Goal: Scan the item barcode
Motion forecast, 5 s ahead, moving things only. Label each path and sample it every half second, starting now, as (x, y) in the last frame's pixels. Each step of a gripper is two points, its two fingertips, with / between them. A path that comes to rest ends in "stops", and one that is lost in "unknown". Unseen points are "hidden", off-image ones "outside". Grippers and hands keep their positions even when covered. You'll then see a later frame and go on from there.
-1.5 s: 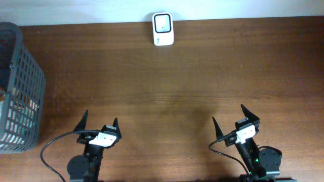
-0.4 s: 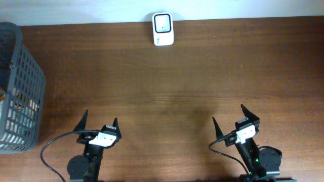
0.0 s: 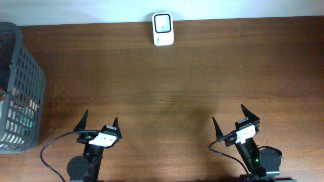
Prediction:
robot's left gripper: (88, 110)/(115, 118) (91, 111)/(118, 119) (91, 86)/(119, 97) (114, 77)/(135, 87) (87, 56)/(113, 58) outside/(14, 52) outside outside outside/(6, 101) outside/(12, 110) (5, 116)/(5, 116)

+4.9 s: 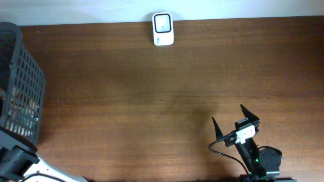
white tube with gold cap: hidden hidden (63, 41) (98, 56) (156, 80) (189, 94) (186, 92) stops
robot's left gripper: (5, 116)/(5, 116) outside outside (141, 56)/(141, 56) (186, 85)/(186, 85) (181, 86)/(197, 82) (95, 33)/(120, 26) outside outside/(4, 107) (4, 134)/(21, 113) (15, 133)/(27, 119)

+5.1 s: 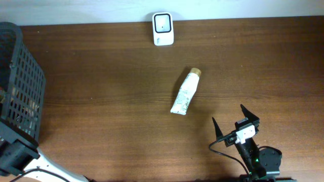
teal wipes packet: hidden hidden hidden (38, 68) (140, 89) (156, 95) (150, 92) stops
robot's left gripper: (17, 131)/(26, 120) (21, 126)/(21, 126) outside (47, 50)/(47, 50) (148, 77)/(148, 77) (158, 88)/(169, 91) (113, 37)/(135, 36) outside outside outside outside

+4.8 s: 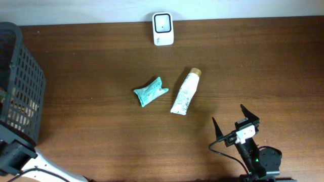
small orange tissue pack: hidden hidden hidden hidden (83, 51) (123, 78) (129, 88) (124, 92) (123, 95) stops
robot's left gripper: outside outside outside outside (54, 48)/(54, 48) (129, 80)/(129, 80) (128, 84)/(142, 86) (78, 31)/(104, 29) outside outside outside

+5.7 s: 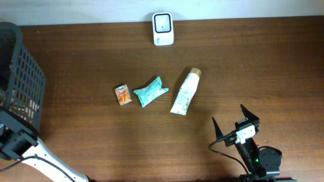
jar with green lid: hidden hidden hidden hidden hidden (88, 37) (153, 55) (169, 65) (171, 74) (170, 77) (171, 77)
robot's left gripper: outside outside outside outside outside/(7, 16) (91, 38)/(109, 35) (147, 52)/(163, 54) (168, 61)/(182, 64) (165, 72)/(179, 73) (164, 74)/(186, 75) (85, 30)/(116, 23)

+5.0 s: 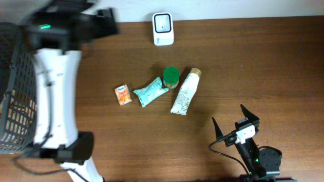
beige snack pouch: (15, 112) (15, 112) (15, 112) (13, 113) (11, 114) (9, 115) hidden hidden hidden (103, 78) (109, 88)
robot's left gripper: (85, 30)/(116, 23) outside outside (1, 118)/(17, 98) (9, 125)/(25, 104) (15, 115)/(15, 115) (7, 110)/(7, 110) outside (75, 51)/(75, 51) (111, 82)/(111, 82) (113, 92)/(113, 92)

